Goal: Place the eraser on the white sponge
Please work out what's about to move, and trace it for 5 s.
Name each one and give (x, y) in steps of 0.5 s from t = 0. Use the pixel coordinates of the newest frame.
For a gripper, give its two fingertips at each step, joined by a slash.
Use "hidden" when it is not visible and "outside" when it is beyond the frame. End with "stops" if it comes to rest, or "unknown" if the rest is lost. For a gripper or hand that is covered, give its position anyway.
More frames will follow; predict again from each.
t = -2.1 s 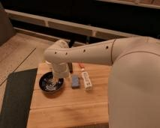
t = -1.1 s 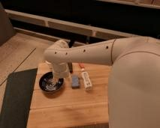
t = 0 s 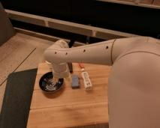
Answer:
robot's right gripper: (55, 84)/(71, 82) (55, 84)/(71, 82) (55, 84)/(71, 82) (55, 84)/(71, 82) (54, 65)/(69, 62) (54, 65)/(69, 62) (66, 65)/(79, 63) (67, 62)/(79, 60) (67, 61)/(78, 59) (65, 65)/(75, 62) (64, 69)/(74, 66)

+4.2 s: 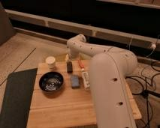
dark rectangular eraser: (70, 67) (70, 67) (70, 67) (70, 64) (70, 61) (70, 61) (71, 64) (71, 69) (72, 73) (72, 76) (73, 78)
robot's right gripper: (66, 62)/(77, 59) (65, 67)/(75, 64) (64, 70)/(74, 67) (69, 68)/(71, 67) (70, 59)/(71, 59) (70, 59)/(70, 59) (71, 64)/(72, 64) (72, 73)/(73, 73) (72, 74)/(73, 74) (72, 75)/(73, 75) (72, 78)/(73, 78)

